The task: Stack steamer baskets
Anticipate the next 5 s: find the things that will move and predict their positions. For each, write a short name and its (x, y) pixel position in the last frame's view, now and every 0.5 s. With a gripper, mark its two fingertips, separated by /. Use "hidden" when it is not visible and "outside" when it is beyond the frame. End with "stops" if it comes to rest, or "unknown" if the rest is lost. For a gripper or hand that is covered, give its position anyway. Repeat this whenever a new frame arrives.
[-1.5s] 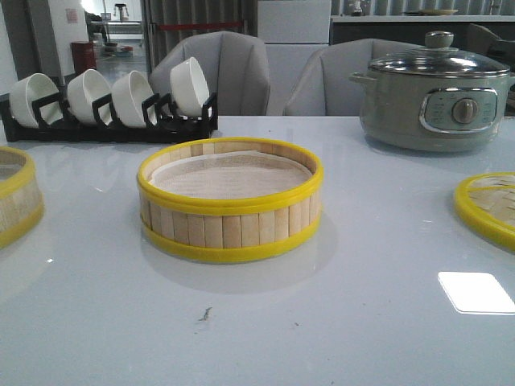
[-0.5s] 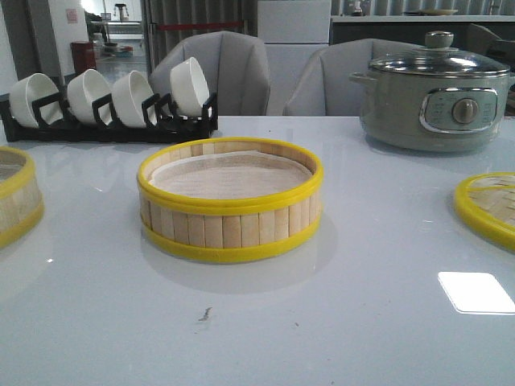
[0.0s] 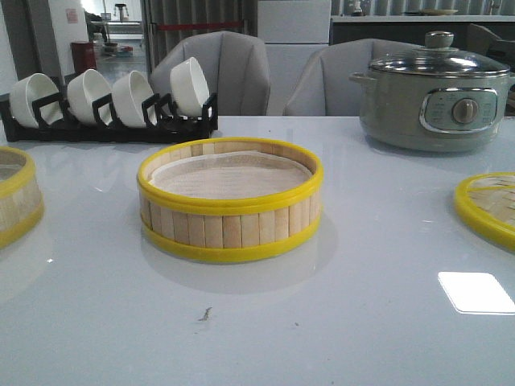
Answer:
robot's left gripper: outside outside outside outside outside outside outside outside outside outside outside/(6, 88)

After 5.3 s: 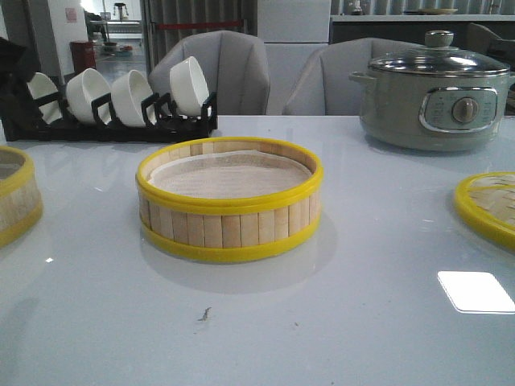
bamboo steamer basket with yellow rims: (14, 196) (14, 196) (14, 196) (17, 168) (57, 113) (151, 83) (213, 121) (235, 140) (238, 148) (236, 150) (233, 149)
robot's left gripper: (1, 145)/(45, 151) (24, 180)/(60, 184) (34, 218)/(69, 223) (44, 223)/(56, 224) (106, 100)/(118, 101) (253, 79)/(266, 81) (300, 129)/(312, 132) (321, 167)/(332, 170) (333, 175)/(345, 178) (325, 184)/(337, 188) (319, 179)/(331, 182)

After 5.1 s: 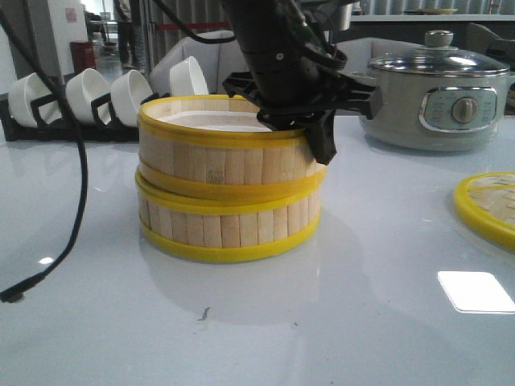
bamboo steamer basket with yellow rims: (233, 149) (230, 146) (221, 146) (225, 145) (228, 145) (228, 145) (228, 146) stops
robot's left gripper: (319, 177)/(330, 180) (318, 173)/(329, 176) (308, 162)/(320, 165) (316, 162)/(328, 165) (321, 163)/(333, 166) (320, 165)/(332, 168) (320, 165)/(332, 168) (314, 156)/(341, 162) (314, 131)/(350, 139) (299, 27)/(310, 28) outside

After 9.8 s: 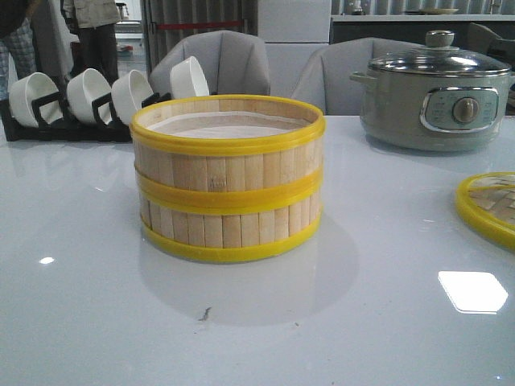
woven steamer lid with yellow rim: (494, 209) (494, 209) (494, 209) (493, 179) (492, 149) (491, 118) (348, 104) (233, 96) (229, 112) stops
robot's right gripper: outside outside outside outside outside outside outside (241, 50)/(261, 51) (237, 61)/(256, 62) (237, 62)/(256, 63) (229, 61)/(261, 63)

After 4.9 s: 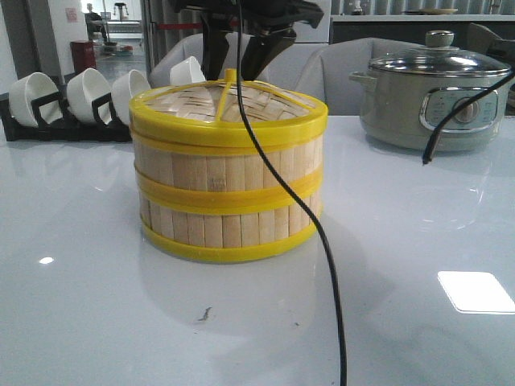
robot's right gripper: (230, 62)/(261, 64) (231, 10)/(266, 13) outside outside outside stops

